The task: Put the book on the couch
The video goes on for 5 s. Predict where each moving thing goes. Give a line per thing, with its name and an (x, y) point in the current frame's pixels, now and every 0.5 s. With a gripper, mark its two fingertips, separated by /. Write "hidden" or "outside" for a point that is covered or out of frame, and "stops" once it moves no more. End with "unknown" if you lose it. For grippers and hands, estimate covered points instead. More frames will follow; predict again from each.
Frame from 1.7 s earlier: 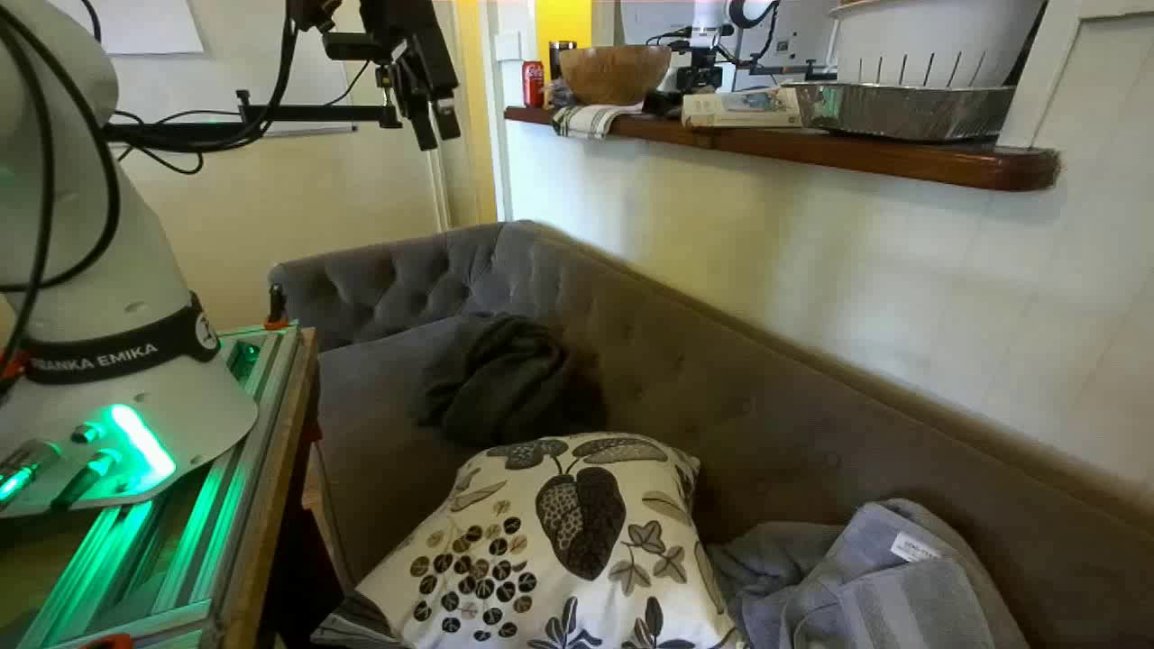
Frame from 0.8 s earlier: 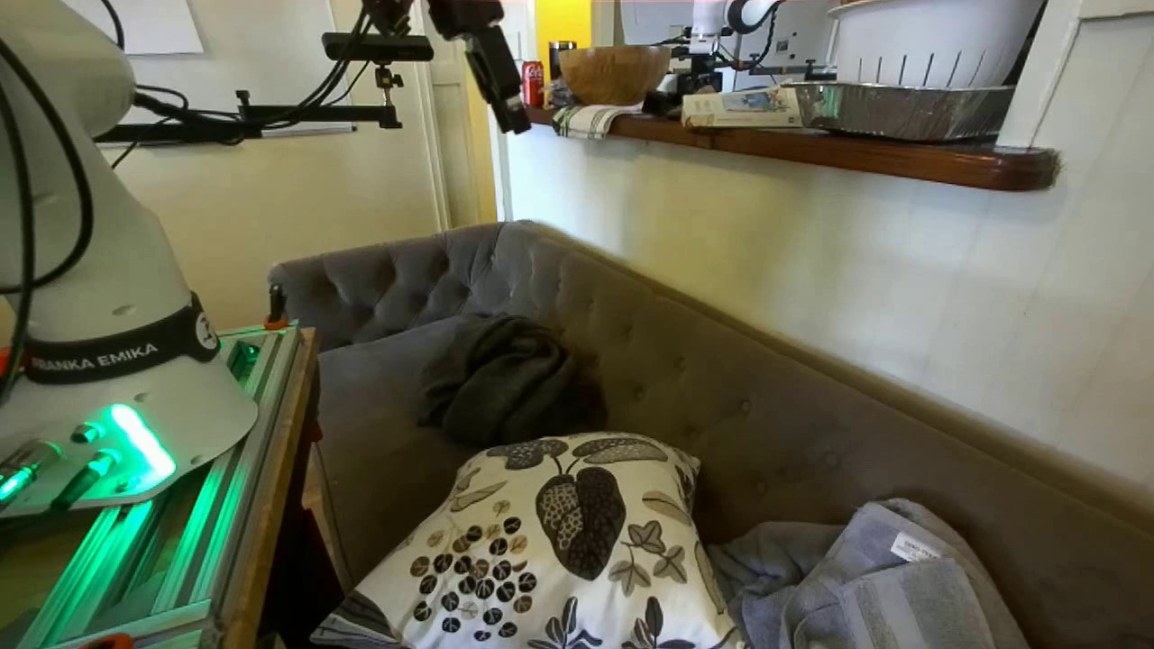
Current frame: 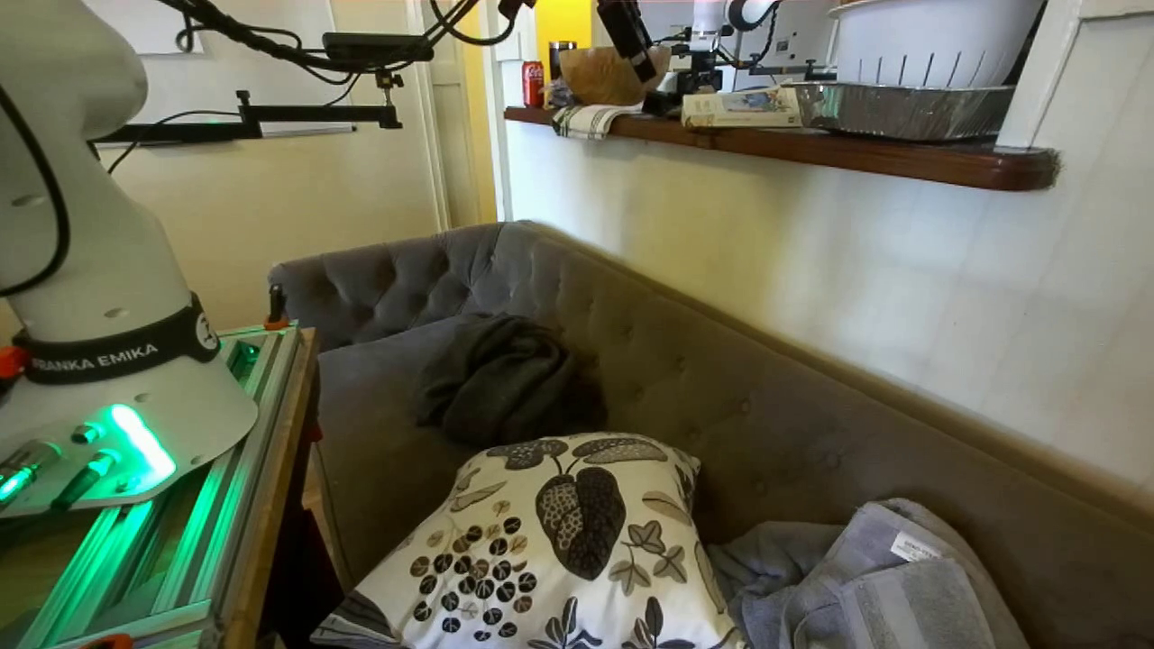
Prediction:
gripper: (652, 74)/(648, 47) (678, 78)/(676, 35) (680, 79)/(678, 35) (648, 117)/(647, 76) (661, 124)/(663, 81) (670, 125)/(672, 79) (674, 118)/(677, 67) (680, 124)/(684, 72) (679, 117)/(682, 64) (675, 122)/(678, 70) (688, 131)/(691, 80)

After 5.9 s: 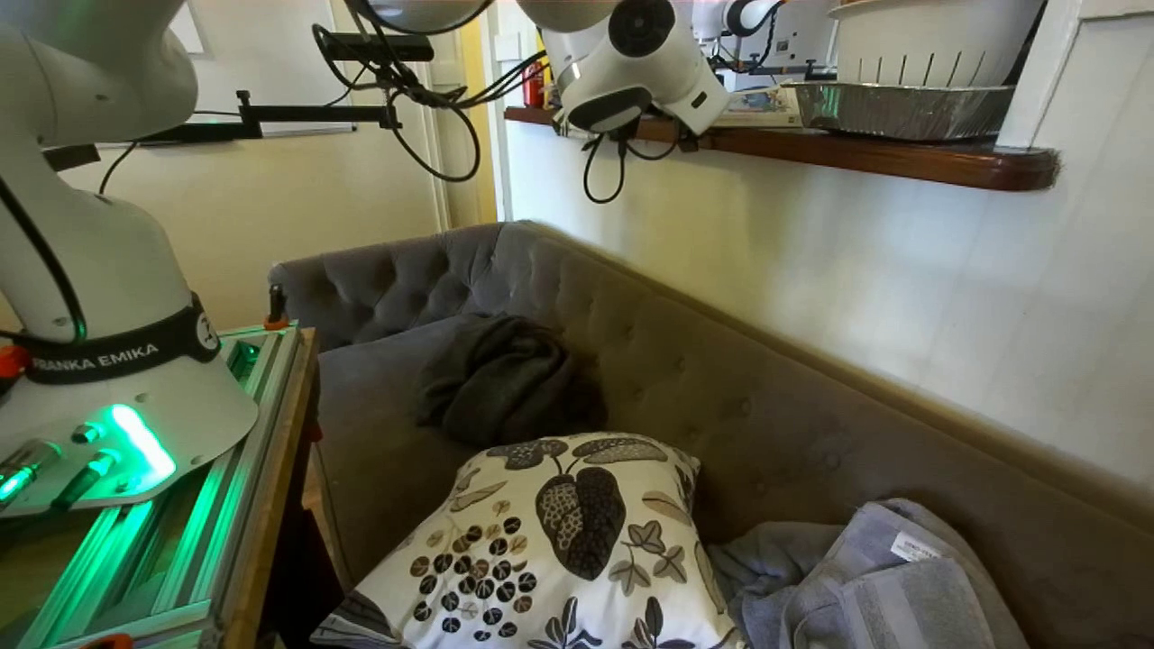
white paperback book: (741, 108) (741, 108) (741, 108) (742, 100) (747, 58) (753, 16) (684, 4) (637, 37) (661, 115) (719, 197) (765, 227)
gripper: (697, 138)/(700, 86) (703, 137)/(709, 84) (702, 126)/(709, 85) (703, 121)/(707, 101) (706, 110)/(709, 97) outside outside outside (625, 82)/(636, 66) (664, 163)/(676, 147) (697, 199)/(708, 183)

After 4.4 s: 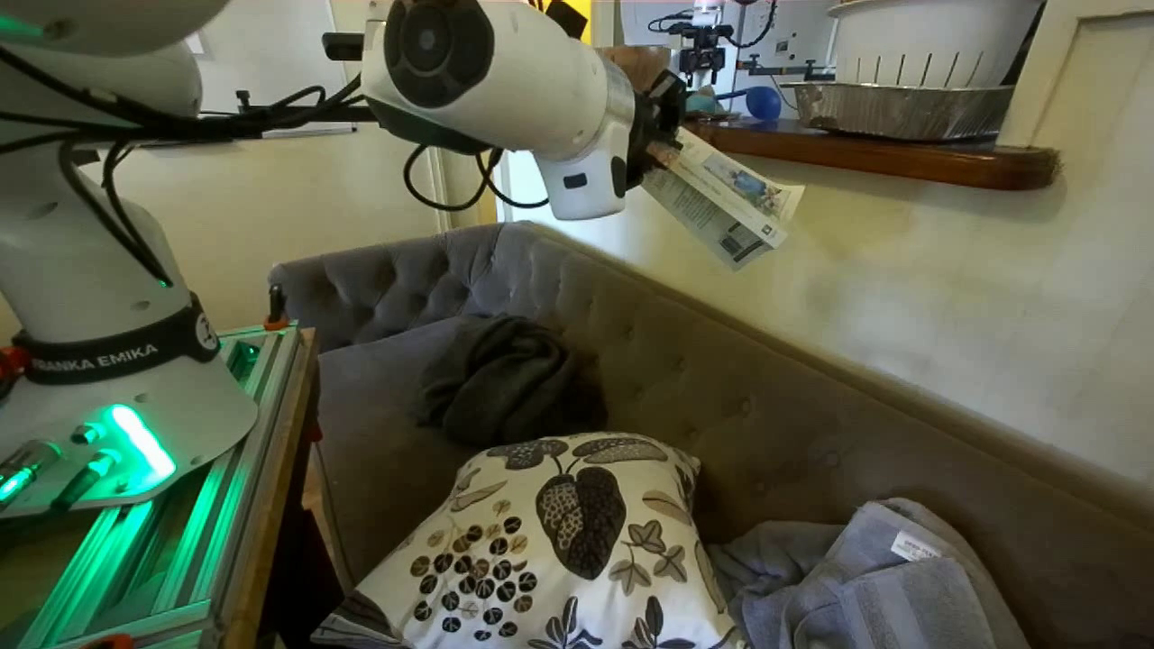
white paperback book: (718, 195) (745, 215) (838, 240) (899, 189) (902, 208) (905, 226) (903, 237) (894, 241) (888, 251) (892, 291) (896, 332)
gripper: (665, 163)/(676, 147) (680, 185)/(692, 168) (770, 231)/(780, 212) (810, 173)/(819, 152) (809, 179)/(818, 158) (812, 220)/(820, 200) (823, 222)/(832, 203) (820, 244)/(828, 227) (813, 238)/(824, 223) (803, 328)/(816, 316) (823, 306)/(838, 296)

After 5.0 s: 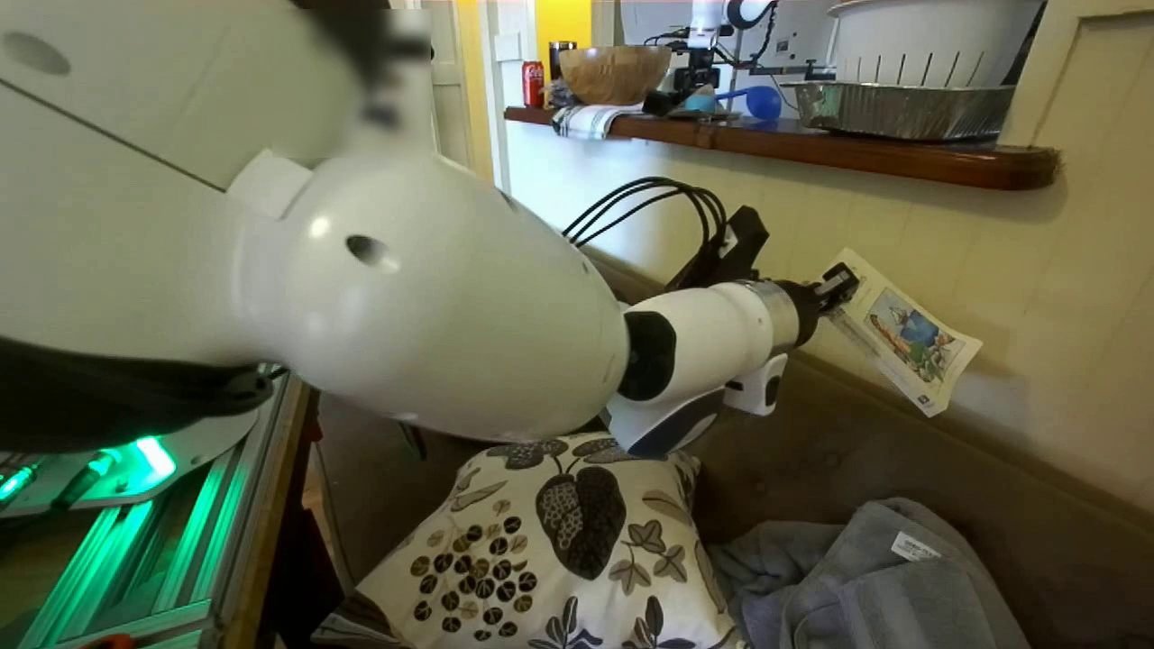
white paperback book: (896, 332) (907, 329) (915, 325) (907, 337) (889, 374) (889, 382) (920, 388) (915, 405) (914, 406) hidden hidden
gripper: (823, 306)/(838, 296) (820, 314)/(834, 304) (840, 303)/(854, 292) (843, 309)/(857, 300) (816, 354)/(830, 347) (821, 357)/(835, 349) (846, 362)/(858, 352) (844, 399)/(867, 377) (829, 435)/(877, 393) (779, 420)/(831, 369) (748, 361)/(786, 292)

